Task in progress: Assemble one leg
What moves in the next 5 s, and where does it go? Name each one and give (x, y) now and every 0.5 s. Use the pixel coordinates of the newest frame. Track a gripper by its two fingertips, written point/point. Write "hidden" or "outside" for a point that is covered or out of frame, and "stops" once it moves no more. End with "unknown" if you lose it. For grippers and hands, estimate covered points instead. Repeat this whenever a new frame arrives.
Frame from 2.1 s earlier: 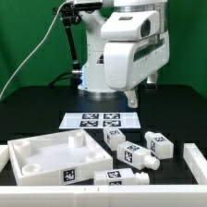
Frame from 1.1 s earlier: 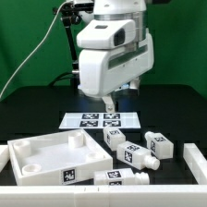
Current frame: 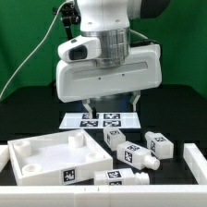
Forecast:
white table leg with tags: (114, 138) (114, 138) (114, 138) (114, 138) (114, 138) (114, 138) (114, 138) (114, 138) (114, 138) (113, 138) (109, 120)
gripper: (97, 116)/(128, 110) (98, 122)/(129, 116) (100, 125)/(131, 119) (105, 122)/(136, 118) (106, 119)/(137, 113) (103, 127)/(133, 122) (104, 125)/(134, 120) (96, 130)/(127, 126) (98, 135)/(128, 131) (106, 137)/(121, 136) (106, 123)/(119, 121)

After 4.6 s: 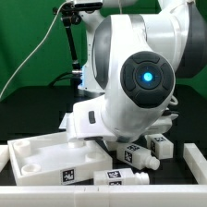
white table leg with tags: (113, 138) (109, 115) (103, 115) (97, 111) (93, 123) (78, 125) (63, 127) (87, 118) (87, 123) (95, 130) (97, 138)
gripper: (107, 137)/(120, 136) (103, 114)/(117, 112) (100, 110)/(114, 108) (89, 105)/(104, 102) (84, 112)/(100, 110) (71, 112)/(87, 112) (53, 114)/(69, 116) (77, 105)/(94, 105) (79, 110)/(95, 110) (86, 116)/(102, 116) (88, 125)/(103, 124)

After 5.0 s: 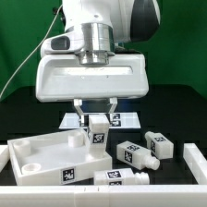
white table leg with tags: (97, 138) (93, 138) (91, 139) (91, 139) (91, 139) (91, 139) (91, 139) (91, 139) (90, 138) (90, 138) (94, 138)
gripper: (88, 125)/(103, 124) (84, 126)/(100, 125) (75, 124)/(107, 123) (76, 113)/(113, 112) (83, 113)/(120, 108) (77, 114)/(114, 110) (70, 123)/(107, 119) (77, 125)/(102, 122) (82, 124)/(98, 123) (84, 124)/(97, 124) (89, 124)/(98, 125)

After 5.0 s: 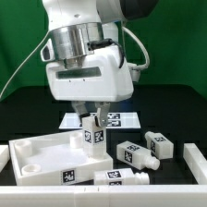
white table leg with tags: (94, 138) (95, 139) (95, 139) (95, 139) (95, 139) (96, 139) (101, 140) (108, 141) (113, 142) stops
white square tabletop: (60, 157) (60, 157) (60, 157) (60, 157) (60, 157) (61, 157) (67, 157) (75, 157) (80, 158) stops
gripper: (89, 124)/(98, 125) (76, 125)/(105, 125) (75, 127)/(112, 123) (78, 129)/(113, 122) (84, 129)/(104, 125) (87, 129)/(101, 126) (88, 129)/(104, 127) (103, 128)/(115, 128) (101, 126)/(129, 126) (100, 128)/(136, 125) (95, 131)/(131, 125)

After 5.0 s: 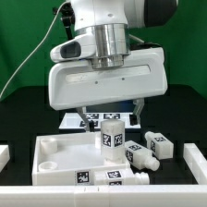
white table leg with tags: (113, 142) (113, 142) (113, 142) (113, 142) (113, 142) (115, 142) (116, 142) (122, 142) stops
white square tabletop: (80, 158) (80, 158) (80, 158) (80, 158) (80, 158) (80, 158) (81, 158) (88, 158) stops
gripper: (95, 131)/(131, 125) (96, 131)/(130, 124) (101, 127)/(134, 118) (101, 130)/(133, 120) (108, 130)/(124, 125) (109, 129)/(123, 125) (109, 129)/(125, 127) (115, 128)/(130, 129) (105, 130)/(142, 129) (103, 133)/(140, 126) (108, 136)/(135, 125)

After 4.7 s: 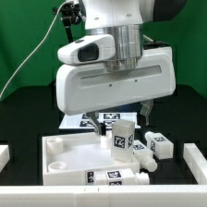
white table leg with tags: (123, 142) (121, 143) (120, 143) (121, 144) (122, 144) (130, 145) (132, 145) stops
white square tabletop: (88, 158) (88, 158) (88, 158) (89, 157) (90, 157) (97, 159) stops
white table leg with tags: (141, 155) (141, 155) (141, 155) (142, 155) (143, 155) (145, 155) stops
white table leg with tags: (120, 180) (120, 180) (120, 180) (120, 180) (120, 180) (122, 182) (122, 182) (122, 182) (122, 182) (122, 182) (124, 184)
gripper: (105, 134)/(139, 125) (110, 137)/(133, 125) (115, 135)/(127, 128) (116, 134)/(125, 129) (114, 133)/(130, 130) (122, 133)/(139, 133) (117, 133)/(153, 131) (120, 135)/(155, 129) (120, 139)/(145, 129) (120, 140)/(134, 129) (124, 136)/(130, 132)

